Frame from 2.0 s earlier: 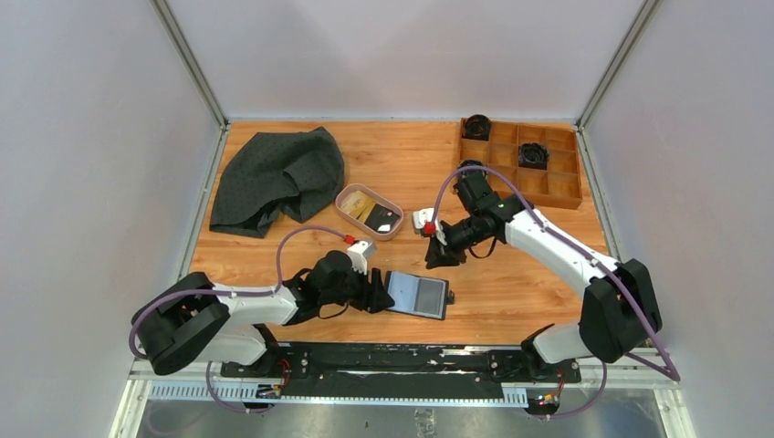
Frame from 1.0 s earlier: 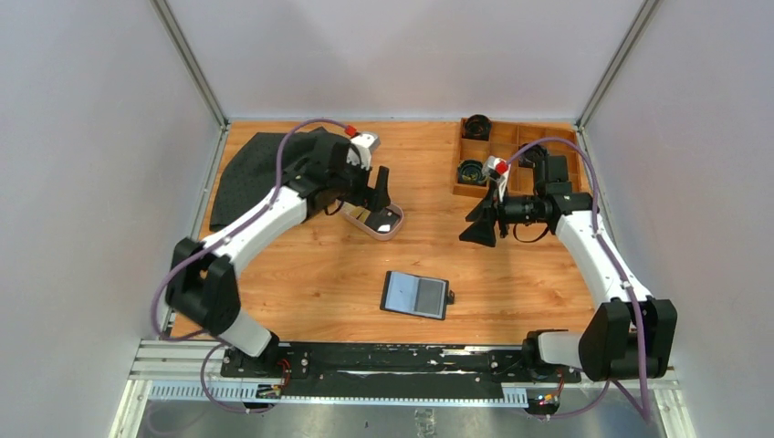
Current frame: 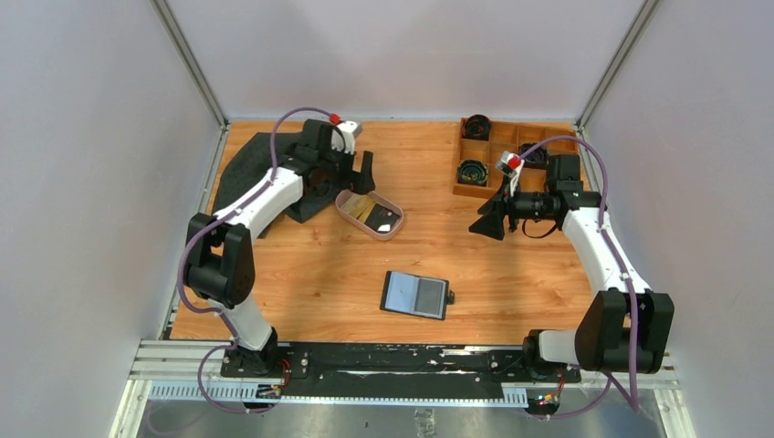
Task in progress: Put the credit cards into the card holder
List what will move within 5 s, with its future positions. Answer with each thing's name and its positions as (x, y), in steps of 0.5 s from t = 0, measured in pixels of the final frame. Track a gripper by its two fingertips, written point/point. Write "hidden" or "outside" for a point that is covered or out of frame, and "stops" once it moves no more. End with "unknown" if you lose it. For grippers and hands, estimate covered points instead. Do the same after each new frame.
pink oval tray: (369, 212) (369, 212) (369, 212) (370, 212) (373, 214) (381, 217) (388, 219) (394, 223) (400, 225) stops
black credit card: (381, 218) (381, 218) (381, 218) (382, 218) (386, 220) (394, 223) (401, 225) (407, 228) (412, 230) stops
yellow credit card: (358, 206) (358, 206) (358, 206) (359, 206) (362, 207) (370, 212) (377, 215) (383, 217) (389, 219) stops
robot's left gripper: (347, 178)/(374, 186) (350, 181)/(375, 191) (364, 207)/(384, 214) (369, 214)/(388, 220) (376, 219)/(392, 222) (389, 224)/(397, 224) (398, 222)/(404, 222) (406, 226)/(410, 226) (412, 228)/(412, 228) (419, 232)/(421, 232) (420, 232)/(421, 232)

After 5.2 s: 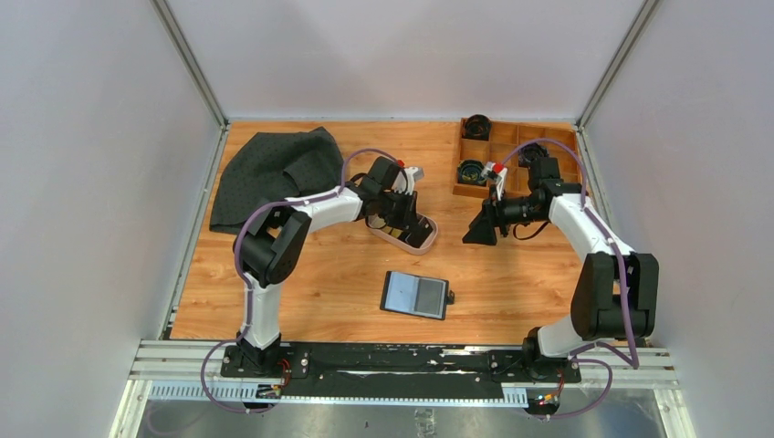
black credit card: (415, 231) (415, 231) (415, 231) (415, 231) (415, 231) (414, 230) (412, 228) (410, 225) (401, 215) (392, 219) (385, 245)
robot's left gripper: (420, 232)/(420, 232) (411, 229)/(418, 232) (424, 229)/(432, 231) (419, 236)/(427, 237) (421, 235)/(427, 236) (420, 234)/(425, 235) (418, 230)/(423, 230) (415, 227)/(417, 227) (407, 223)/(407, 223) (394, 194)/(394, 194) (383, 246)/(383, 246)

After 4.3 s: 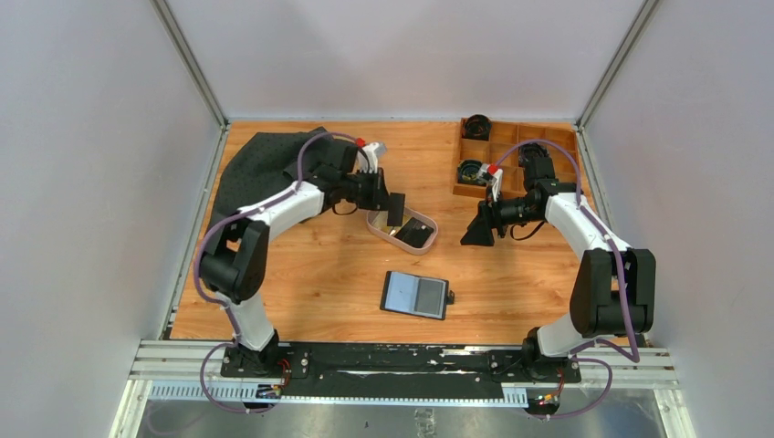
black credit card: (395, 209) (387, 234) (392, 269) (401, 287) (404, 286) (405, 288) (406, 288) (406, 289) stops
robot's left gripper: (396, 208)/(396, 208) (385, 225)/(385, 225) (394, 271)/(394, 271) (402, 284)/(402, 284) (402, 286)/(402, 286) (403, 286)/(403, 286) (405, 286)/(405, 286) stops
robot's right gripper: (461, 241)/(467, 230) (462, 240)/(468, 226) (462, 241)/(468, 227) (462, 242)/(467, 228) (461, 243)/(465, 228) (461, 243)/(465, 228) (460, 243)/(465, 229) (460, 244)/(465, 229) (459, 244)/(464, 229) (445, 296)/(439, 274) (446, 312)/(439, 298)

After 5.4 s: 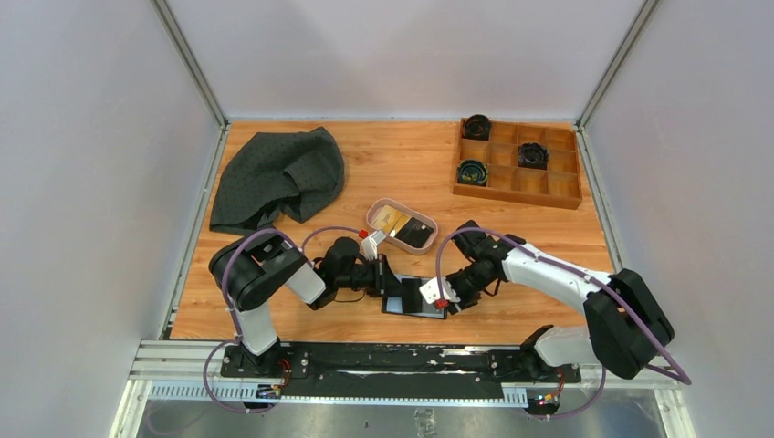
robot's right gripper: (448, 311)/(442, 300) (449, 310)/(443, 300) (448, 309)/(442, 300) (447, 310)/(441, 300) (447, 309)/(441, 300) (447, 310)/(441, 301) (447, 310)/(441, 301) (414, 312)/(414, 312) (404, 304)/(404, 304) (415, 304)/(415, 304) (426, 301)/(426, 301)

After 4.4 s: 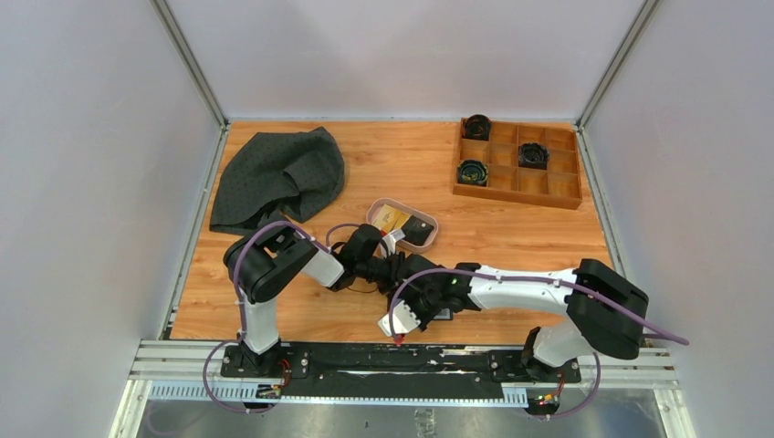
robot's left gripper: (418, 298)/(422, 296) (419, 298)/(423, 296) (415, 291)/(422, 289) (407, 296)/(408, 296) (407, 295)/(407, 295) (406, 295)/(406, 295) (406, 295)/(406, 295) (406, 296)/(406, 295) (400, 266)/(403, 266) (336, 199)/(367, 215) (302, 217)/(337, 233)
robot's right gripper: (414, 304)/(414, 304) (425, 301)/(425, 301) (427, 294)/(427, 294) (415, 288)/(415, 288) (417, 289)/(417, 289) (420, 292)/(420, 292) (417, 307)/(417, 307) (428, 308)/(428, 308) (449, 269)/(448, 265) (462, 250)/(465, 222) (447, 218)/(452, 185)

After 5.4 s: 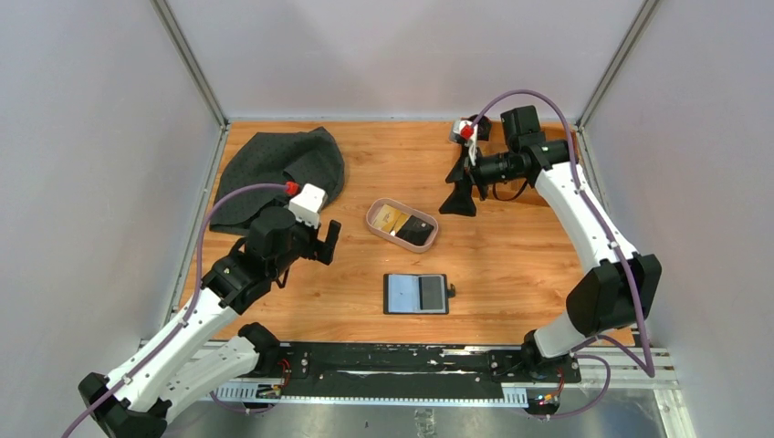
robot's left gripper: (302, 219)/(337, 234) (296, 218)/(332, 232) (294, 218)/(330, 232) (293, 218)/(329, 232) (293, 218)/(329, 232) (293, 218)/(329, 231) (297, 220)/(332, 234) (347, 221)/(376, 231) (373, 227)/(397, 233) (385, 224)/(408, 229) (406, 218)/(425, 222)
robot's right gripper: (440, 209)/(445, 182) (437, 204)/(445, 181) (435, 177)/(449, 149) (428, 182)/(441, 157) (415, 208)/(426, 191) (403, 229)/(408, 212) (422, 228)/(411, 204) (444, 254)/(434, 226) (448, 251)/(442, 228) stops

